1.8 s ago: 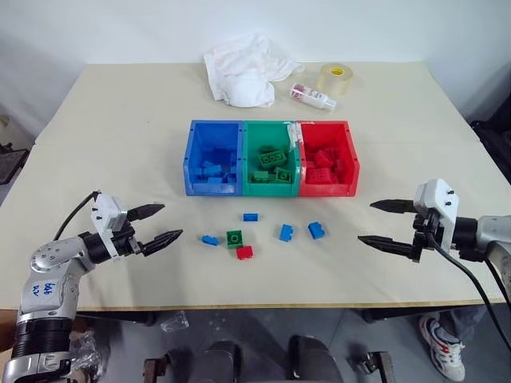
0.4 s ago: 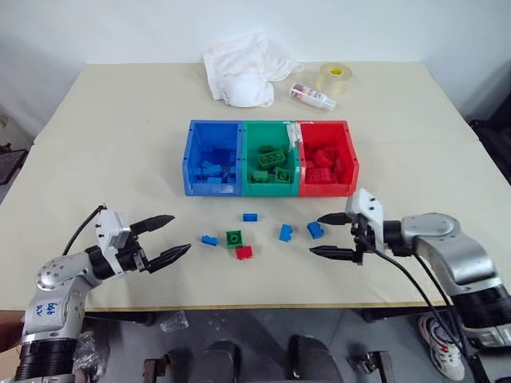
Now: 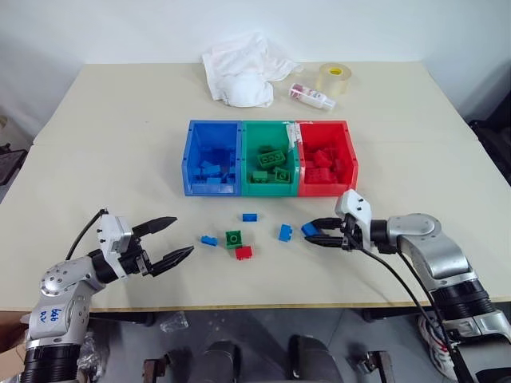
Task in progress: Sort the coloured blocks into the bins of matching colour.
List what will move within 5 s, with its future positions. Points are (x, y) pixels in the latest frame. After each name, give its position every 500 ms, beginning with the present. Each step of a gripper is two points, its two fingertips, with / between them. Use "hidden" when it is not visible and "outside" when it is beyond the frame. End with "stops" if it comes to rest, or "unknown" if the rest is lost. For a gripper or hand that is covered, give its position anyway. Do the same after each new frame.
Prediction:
blue square block: (309, 230) (251, 180) (214, 157) (219, 168) (223, 168) (225, 168) (224, 168) (219, 168) (215, 169) (220, 168) (223, 168)
blue square block: (285, 232) (282, 233) (279, 233) (280, 233) (283, 233) (284, 233) (274, 214) (238, 174) (208, 157) (213, 154) (217, 152)
left gripper: (177, 219)/(194, 247) (180, 214)/(197, 243) (182, 210)/(200, 238) (185, 208)/(202, 237) (185, 208)/(201, 236) (184, 212)/(201, 240) stops
right gripper: (310, 223)/(304, 238) (254, 172)/(245, 188) (226, 141)/(211, 165) (283, 185)/(273, 219) (312, 213)/(305, 246) (295, 219)/(288, 244) (268, 206)/(263, 223) (238, 161)/(228, 181) (232, 148)/(215, 178) (303, 203)/(294, 236) (292, 217)/(287, 249)

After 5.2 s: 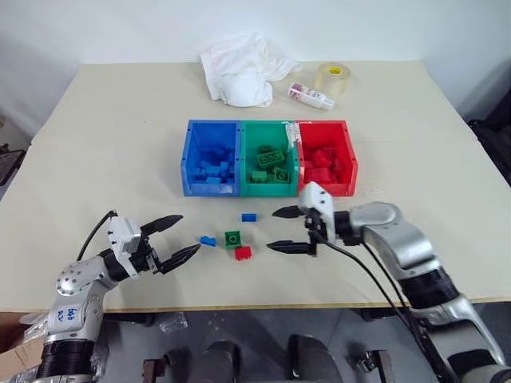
narrow blue block: (249, 217) (246, 218) (238, 211) (218, 175) (206, 172) (209, 170) (212, 169) (211, 169) stops
right gripper: (271, 214)/(266, 245) (249, 211)/(244, 234) (239, 207)/(236, 217) (217, 148)/(211, 164) (227, 154)/(219, 182) (249, 194)/(247, 227) (271, 235)/(275, 273) (251, 240)/(253, 257) (239, 243)/(241, 252) (239, 238)/(242, 269) (238, 245)/(239, 260)

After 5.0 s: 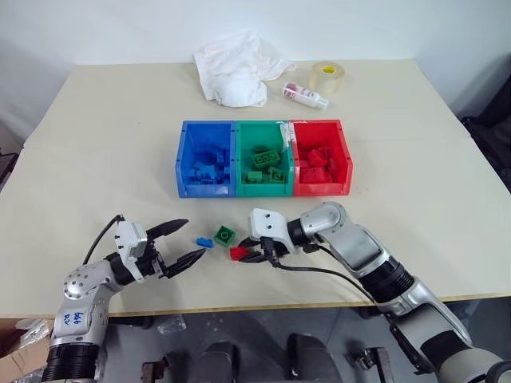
blue square block: (219, 171) (220, 171) (217, 171) (219, 171) (222, 170) (228, 169) stops
blue square block: (212, 153) (213, 153) (211, 153) (212, 153) (216, 152) (223, 151) stops
narrow blue block: (208, 170) (208, 170) (205, 170) (207, 170) (211, 169) (217, 168) stops
red block: (238, 253) (263, 207) (319, 149) (321, 150) (326, 151) (332, 152) stops
green block: (224, 236) (225, 235) (222, 237) (224, 236) (227, 234) (231, 234) (231, 235) (243, 217) (259, 187) (271, 176) (283, 165)
narrow blue block: (204, 243) (205, 242) (203, 243) (204, 242) (207, 241) (211, 239) (214, 239) (217, 232) stops
left gripper: (188, 220)/(206, 249) (190, 218)/(208, 246) (193, 211)/(210, 239) (180, 221)/(199, 248) (169, 232)/(189, 260) (213, 219)/(230, 251) (239, 224)/(248, 246) (250, 207)/(258, 226) (228, 199)/(240, 223) (198, 214)/(209, 244) (168, 230)/(178, 265)
right gripper: (238, 245)/(239, 260) (266, 202)/(262, 215) (323, 140)/(311, 160) (332, 186)/(326, 215) (333, 215)/(332, 251) (315, 210)/(313, 245) (315, 211)/(310, 247) (318, 210)/(310, 243) (316, 207)/(310, 242) (314, 206)/(309, 241) (312, 205)/(307, 239)

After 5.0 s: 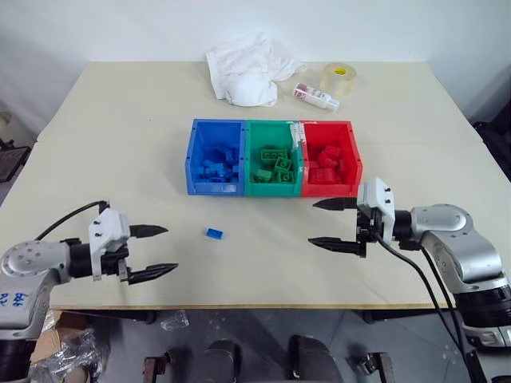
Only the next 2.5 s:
narrow blue block: (214, 234) (214, 234) (215, 209) (216, 159) (223, 164) (224, 164)
left gripper: (168, 230)/(178, 265) (204, 227)/(211, 256) (213, 205)/(216, 216) (210, 155)/(217, 166) (200, 155)/(221, 181) (164, 206)/(181, 233)
right gripper: (312, 205)/(307, 239) (313, 208)/(308, 243) (316, 207)/(310, 243) (318, 205)/(310, 241) (323, 204)/(315, 238) (343, 206)/(335, 237)

